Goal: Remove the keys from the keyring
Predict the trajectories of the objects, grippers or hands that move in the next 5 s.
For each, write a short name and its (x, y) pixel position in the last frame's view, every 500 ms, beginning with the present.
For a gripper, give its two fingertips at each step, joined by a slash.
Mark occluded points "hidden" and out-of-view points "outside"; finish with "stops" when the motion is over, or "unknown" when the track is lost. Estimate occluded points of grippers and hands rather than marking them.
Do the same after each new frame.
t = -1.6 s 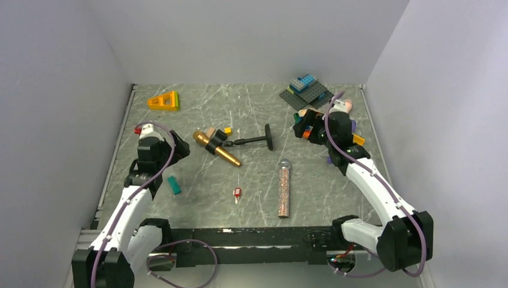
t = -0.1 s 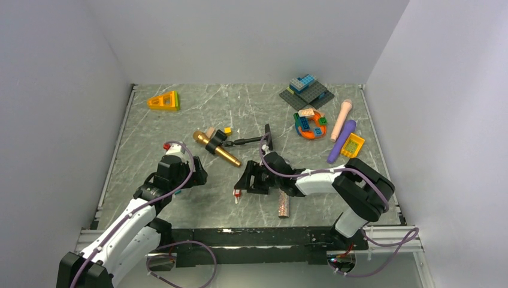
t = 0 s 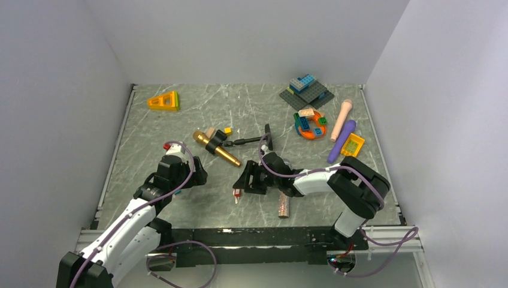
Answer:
keys on keyring with red tag: (237, 194) (237, 194) (236, 195) (236, 194) (236, 192) (237, 189) (239, 185) (240, 179) (245, 178) stops
robot's left gripper: (185, 177)/(206, 174) (185, 177)/(205, 174) (185, 177)/(206, 174) (185, 177)/(206, 174) (186, 177)/(207, 175) (200, 174)/(217, 177) (209, 169)/(218, 179) (219, 171)/(225, 183) (228, 176)/(232, 197) (237, 177)/(242, 197) (237, 173)/(244, 191)
robot's right gripper: (233, 187)/(244, 190) (232, 190)/(240, 192) (235, 192)/(240, 193) (237, 192)/(238, 192) (237, 188)/(237, 188) (235, 185)/(235, 185) (240, 183)/(241, 183) (243, 177)/(243, 177) (247, 177)/(247, 177) stops

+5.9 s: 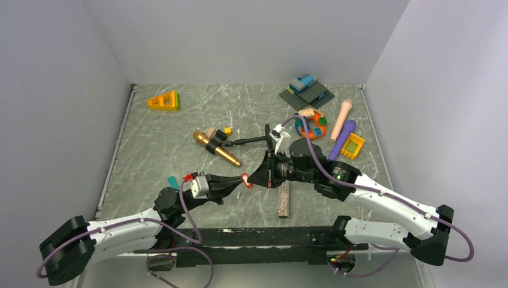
keys on keyring with red tag: (246, 181) (243, 191) (240, 203) (232, 218) (229, 214) (229, 206) (229, 205) (229, 213) (230, 208) (232, 201) (231, 201)
robot's left gripper: (245, 178)/(245, 178) (247, 174)/(247, 174) (239, 199)/(239, 199) (229, 220)/(229, 220) (229, 212)/(229, 212) (229, 204)/(229, 204) (228, 204)/(228, 204) (227, 214)/(227, 214) (229, 204)/(229, 204) (230, 199)/(230, 199) (230, 200)/(230, 200)
robot's right gripper: (248, 179)/(249, 179) (255, 182)/(273, 176) (257, 183)/(268, 171) (245, 199)/(248, 186) (208, 152)/(223, 153) (223, 130)/(239, 142) (243, 135)/(255, 145) (245, 171)/(253, 161) (240, 194)/(243, 185) (236, 200)/(238, 191) (233, 198)/(234, 190)

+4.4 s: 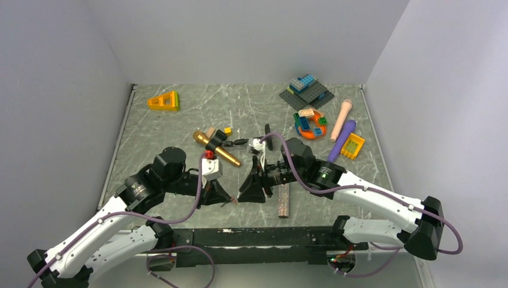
robot's left gripper: (230, 200)/(230, 200) (230, 199)/(230, 199) (230, 201)/(230, 201) (230, 201)/(230, 201) (227, 200)/(227, 200) (226, 198)/(226, 198) (225, 193)/(225, 193) (225, 191)/(225, 191) (224, 190)/(224, 190) (223, 194)/(223, 194) (222, 197)/(222, 197)
robot's right gripper: (238, 199)/(239, 190) (234, 198)/(234, 191) (232, 197)/(233, 192) (231, 197)/(231, 197) (228, 196)/(228, 196) (226, 196)/(226, 195) (226, 191)/(226, 191) (228, 190)/(228, 190) (227, 206)/(228, 191) (231, 201)/(234, 179) (230, 202)/(232, 186)

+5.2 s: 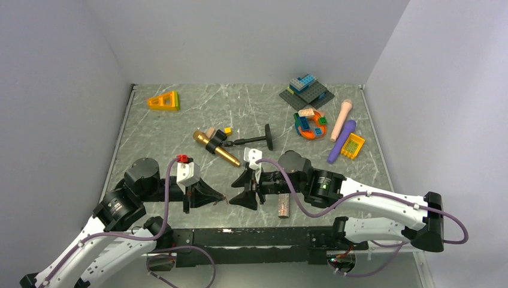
keys on keyring with red tag: (224, 200) (225, 202) (224, 201) (223, 201) (223, 201) (224, 203) (224, 204) (223, 204) (221, 206) (218, 204) (212, 186)
robot's left gripper: (222, 197)/(222, 197) (222, 198)/(222, 198) (223, 198)/(223, 198) (223, 198)/(223, 198) (223, 198)/(223, 198) (223, 200)/(223, 200) (223, 200)/(223, 200) (223, 202)/(223, 202) (222, 203)/(222, 203) (219, 203)/(219, 203) (209, 179)/(209, 179)
robot's right gripper: (229, 201)/(232, 186) (227, 200)/(228, 188) (224, 200)/(225, 195) (224, 200)/(224, 197) (224, 201)/(224, 197) (224, 199)/(224, 198) (224, 199)/(224, 199) (223, 201)/(223, 201) (222, 202)/(222, 202) (217, 201)/(217, 201) (207, 177)/(207, 177)

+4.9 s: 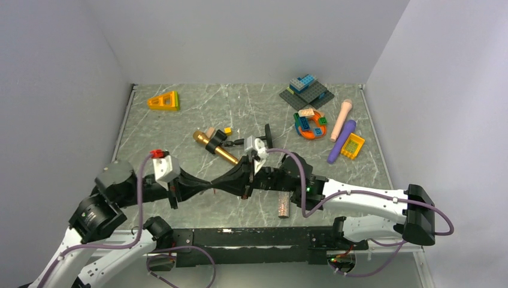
keys on keyring with red tag: (212, 189) (213, 174) (216, 171) (213, 172) (217, 175) (222, 178) (222, 178) (222, 178) (225, 180) stops
robot's left gripper: (211, 185)/(211, 185) (210, 165)/(210, 165) (213, 166)/(213, 166) (211, 171)/(211, 171) (213, 173)/(213, 173) (216, 174)/(216, 174) (219, 176)/(219, 176) (220, 177)/(220, 177) (220, 177)/(220, 177) (220, 176)/(220, 178) (218, 171)/(220, 185)
robot's right gripper: (209, 184)/(209, 184) (209, 164)/(209, 164) (212, 164)/(212, 164) (209, 168)/(209, 168) (206, 182)/(205, 167) (224, 187)/(225, 164) (220, 182)/(224, 167) (220, 179)/(222, 169) (221, 176)/(221, 176) (222, 177)/(222, 177) (226, 177)/(226, 177)

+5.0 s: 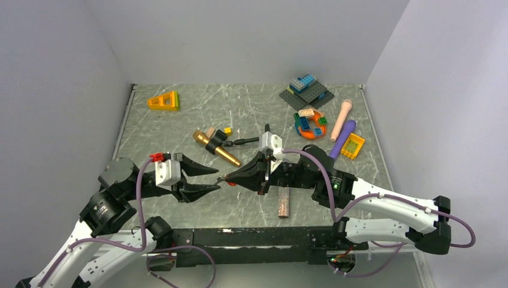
robot's left gripper: (218, 171)/(220, 185) (221, 171)/(222, 180) (225, 171)/(225, 178) (227, 173)/(227, 178) (227, 174)/(227, 177) (227, 175)/(227, 175) (227, 170)/(227, 170) (232, 177)/(232, 177) stops
robot's right gripper: (226, 177)/(226, 177) (226, 177)/(226, 177) (229, 176)/(229, 175) (229, 176)/(229, 176) (228, 177)/(228, 177) (227, 177)/(227, 177) (233, 186)/(239, 159) (227, 177)/(234, 159) (236, 181)/(240, 166) (235, 183)/(238, 172) (231, 182)/(233, 176)

